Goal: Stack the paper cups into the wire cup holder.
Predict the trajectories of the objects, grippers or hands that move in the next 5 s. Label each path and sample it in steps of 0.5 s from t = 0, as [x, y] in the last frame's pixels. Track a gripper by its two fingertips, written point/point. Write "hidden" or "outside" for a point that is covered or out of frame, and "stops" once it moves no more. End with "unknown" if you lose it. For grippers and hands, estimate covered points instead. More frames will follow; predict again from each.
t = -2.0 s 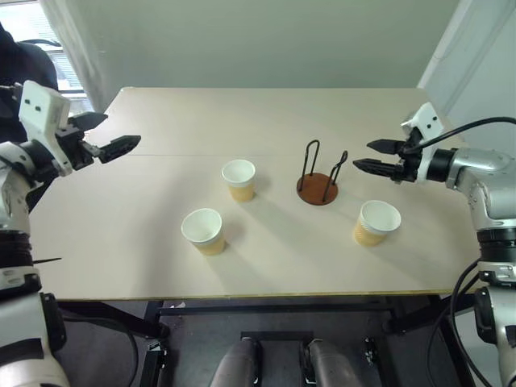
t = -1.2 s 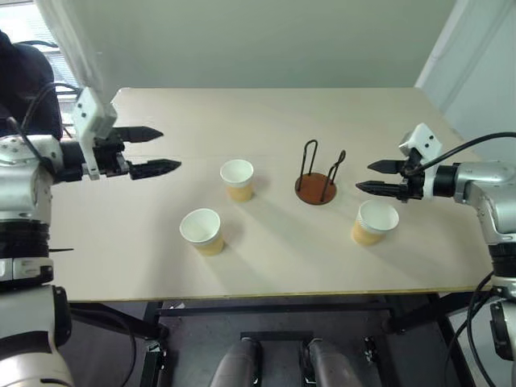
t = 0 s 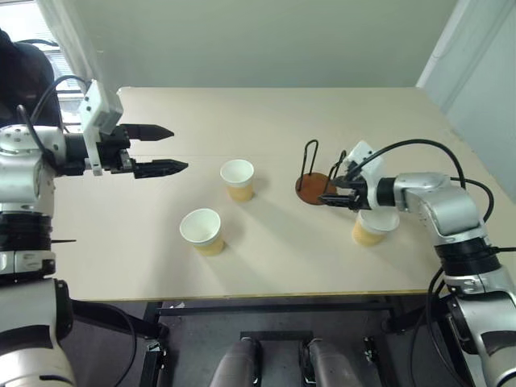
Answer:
wire cup holder with wooden base: [319, 175] [319, 175] [318, 174] [313, 175] [294, 195] [294, 200] stops
left gripper: [174, 134]/[189, 164] [174, 134]/[189, 164] [173, 133]/[189, 164] [173, 132]/[189, 163] [171, 130]/[186, 160] [170, 130]/[185, 160] [173, 131]/[188, 162] [195, 159]/[198, 193] [204, 152]/[206, 185] stops
right gripper: [330, 181]/[318, 198] [334, 174]/[322, 190] [327, 168]/[316, 181] [321, 172]/[318, 176] [306, 190]/[305, 194] [306, 196]/[305, 200] [314, 188]/[314, 219] [364, 162]/[362, 196] [385, 198]/[392, 237] [388, 215]/[395, 242] [390, 229]/[392, 236]

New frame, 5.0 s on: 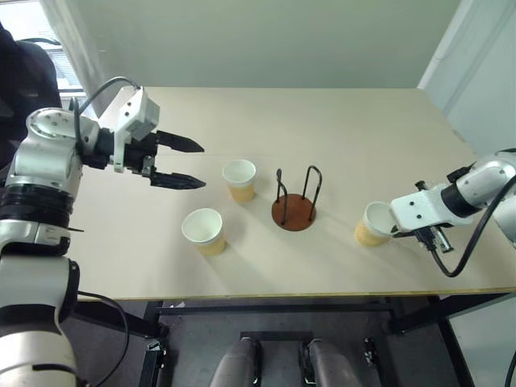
yellow and white paper cup: [377, 224] [379, 230] [375, 215] [373, 213] [376, 211] [360, 180] [337, 151] [321, 152] [312, 157] [303, 165] [300, 172]
right gripper: [390, 229]/[392, 236] [388, 240]/[389, 246] [387, 210]/[389, 215] [385, 223]/[387, 229] [386, 219]/[388, 224] [373, 187]/[372, 195] [353, 158]/[350, 168] [336, 157]/[334, 167] [328, 162]/[326, 171] [321, 170]/[319, 179] [319, 176]/[317, 185]

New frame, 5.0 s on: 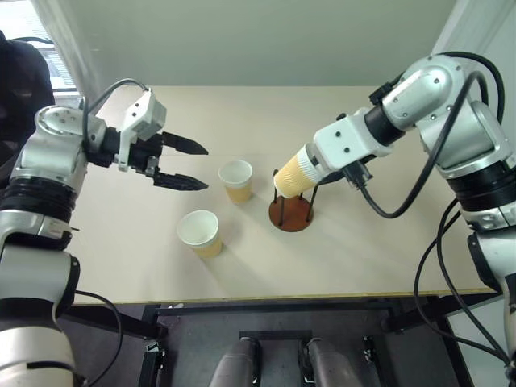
yellow and white paper cup: [300, 172] [297, 167] [306, 168] [296, 198] [296, 198] [296, 198] [297, 198] [302, 198] stops
yellow and white paper cup: [238, 180] [238, 180] [238, 180] [238, 180] [238, 180] [238, 180] [238, 180] [238, 180] [242, 180] [239, 180] [246, 153]
left gripper: [209, 153]/[209, 186] [206, 153]/[207, 185] [208, 152]/[208, 185] [207, 152]/[208, 185] [204, 152]/[205, 185] [208, 150]/[204, 185] [212, 155]/[200, 188] [227, 165]/[214, 194] [237, 173]/[221, 199] [234, 184]/[230, 191] [242, 160]/[239, 166]
right gripper: [319, 176]/[317, 185] [317, 169]/[316, 178] [327, 166]/[328, 173] [320, 165]/[323, 171] [322, 149]/[324, 163] [349, 143]/[350, 175] [363, 150]/[364, 179] [371, 150]/[372, 179] [368, 147]/[369, 177] [370, 144]/[371, 174] [377, 158]/[380, 185]

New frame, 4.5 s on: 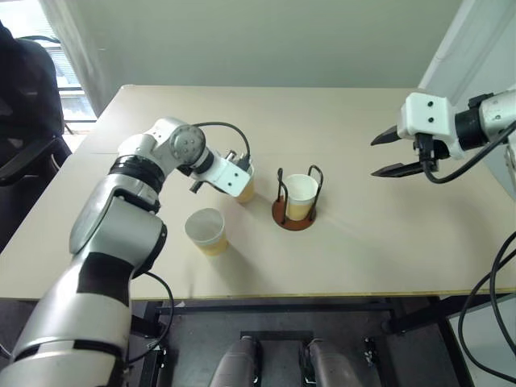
yellow and white paper cup: [239, 180] [246, 153] [253, 127] [291, 128] [294, 150] [299, 168] [304, 187] stops
left gripper: [234, 184]/[230, 191] [242, 160]/[239, 166] [251, 135]/[248, 141] [286, 138]/[284, 143] [288, 157]/[285, 163] [291, 159]/[280, 174] [294, 157]/[272, 184] [292, 150]/[266, 185] [233, 200]/[200, 234] [216, 218]/[179, 248] [213, 231]/[176, 258]
right gripper: [370, 144]/[371, 174] [377, 158]/[380, 185] [384, 171]/[389, 197] [388, 173]/[394, 199] [389, 177]/[395, 203] [388, 178]/[394, 204] [388, 178]/[394, 205] [385, 179]/[392, 207] [364, 176]/[372, 205] stops

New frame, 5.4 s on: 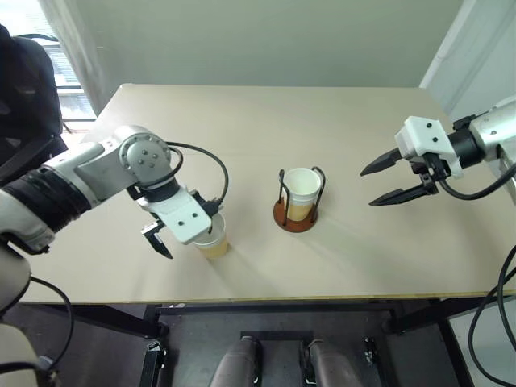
yellow and white paper cup: [208, 233] [204, 234] [204, 228] [215, 191] [250, 134] [289, 133] [310, 137] [307, 149] [305, 161] [310, 181] [302, 185]
left gripper: [210, 234]/[173, 259] [199, 234]/[182, 245] [194, 228]/[189, 231] [207, 192]/[203, 195] [242, 138]/[237, 141] [278, 138]/[273, 142] [297, 142]/[292, 146] [295, 153]/[290, 157] [293, 163]/[288, 167] [302, 159]/[283, 172] [296, 90]/[285, 139]
right gripper: [360, 175]/[368, 204] [359, 175]/[368, 204] [359, 175]/[368, 204] [363, 174]/[371, 203] [372, 174]/[379, 201] [385, 175]/[392, 202] [389, 175]/[397, 203] [389, 175]/[396, 204] [389, 178]/[396, 206] [389, 178]/[396, 206] [382, 163]/[385, 190]

